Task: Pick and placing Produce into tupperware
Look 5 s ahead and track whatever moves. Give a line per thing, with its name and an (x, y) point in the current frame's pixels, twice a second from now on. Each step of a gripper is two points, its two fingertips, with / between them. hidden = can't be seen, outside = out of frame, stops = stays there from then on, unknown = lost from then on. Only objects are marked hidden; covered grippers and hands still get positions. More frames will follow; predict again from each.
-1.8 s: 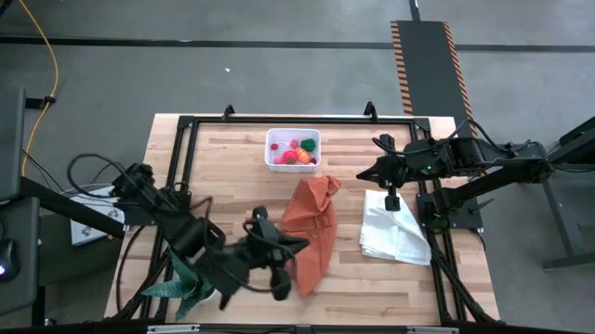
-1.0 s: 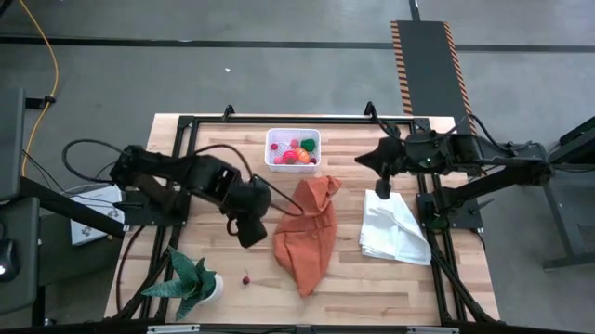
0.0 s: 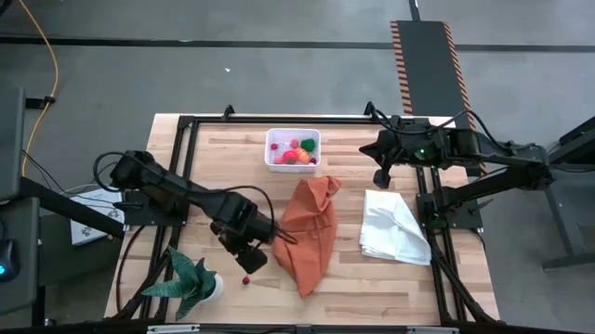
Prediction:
robot's left gripper: (236, 255)/(244, 265) (236, 265)/(245, 275) (239, 270)/(248, 280) (240, 273)/(249, 283) (239, 277)/(249, 287) stops

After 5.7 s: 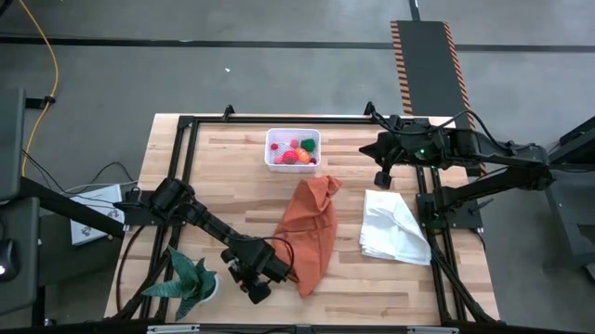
robot's left gripper: (238, 283)/(242, 289) (243, 284)/(248, 289) (244, 283)/(249, 288) (243, 280)/(248, 286) (244, 280)/(249, 285) (245, 278)/(250, 283) (245, 278)/(250, 283) (245, 279)/(249, 284) (246, 281)/(248, 283) (244, 283)/(246, 286) (250, 271)/(252, 273)

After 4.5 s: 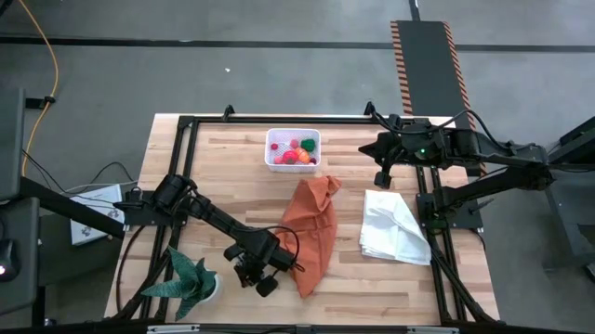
robot's left gripper: (244, 283)/(246, 286) (250, 271)/(252, 273) (250, 250)/(253, 252) (274, 214)/(276, 216) (287, 165)/(290, 166) (295, 132)/(298, 134) (292, 137)/(294, 139) (284, 150)/(286, 152) (287, 148)/(289, 150) (287, 148)/(291, 153) (288, 149)/(293, 155)
robot's right gripper: (359, 149)/(359, 149) (359, 145)/(359, 145) (360, 139)/(360, 139) (360, 137)/(360, 137) (359, 140)/(359, 140) (356, 136)/(356, 136) stops

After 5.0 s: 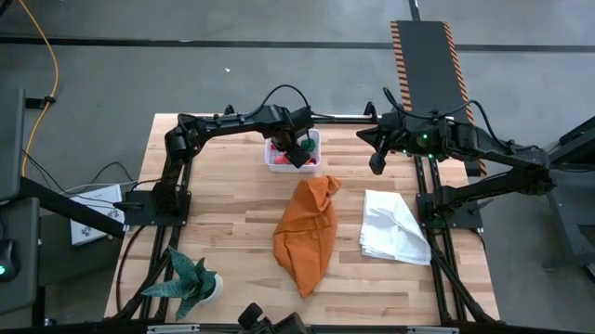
robot's left gripper: (288, 149)/(293, 155) (295, 128)/(300, 133) (269, 114)/(270, 114) (225, 107)/(225, 107) (186, 118)/(186, 118) (213, 156)/(213, 156) (235, 186)/(235, 186) (224, 183)/(224, 183) (222, 198)/(222, 198) (224, 201)/(224, 201) (223, 218)/(223, 218)
robot's right gripper: (356, 133)/(356, 133) (362, 135)/(362, 135) (380, 133)/(380, 133) (391, 136)/(391, 136) (412, 152)/(412, 152) (400, 177)/(400, 177) (395, 180)/(395, 180) (394, 180)/(394, 180) (393, 175)/(393, 175) (393, 168)/(393, 168) (394, 166)/(394, 166)

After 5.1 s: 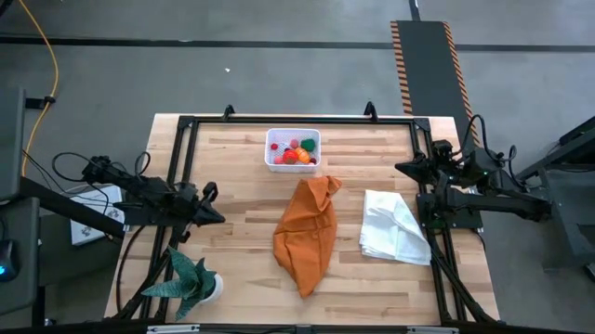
robot's left gripper: (224, 221)/(224, 221) (223, 227)/(223, 227) (223, 226)/(223, 226) (223, 226)/(223, 226) (223, 226)/(223, 226) (223, 226)/(223, 226) (223, 226)/(223, 226) (223, 226)/(223, 226) (223, 226)/(223, 226) (230, 210)/(230, 210) (234, 193)/(234, 193)
robot's right gripper: (394, 166)/(394, 166) (394, 168)/(394, 168) (394, 168)/(394, 168) (390, 166)/(390, 166) (383, 172)/(383, 172) (373, 181)/(373, 181) stops

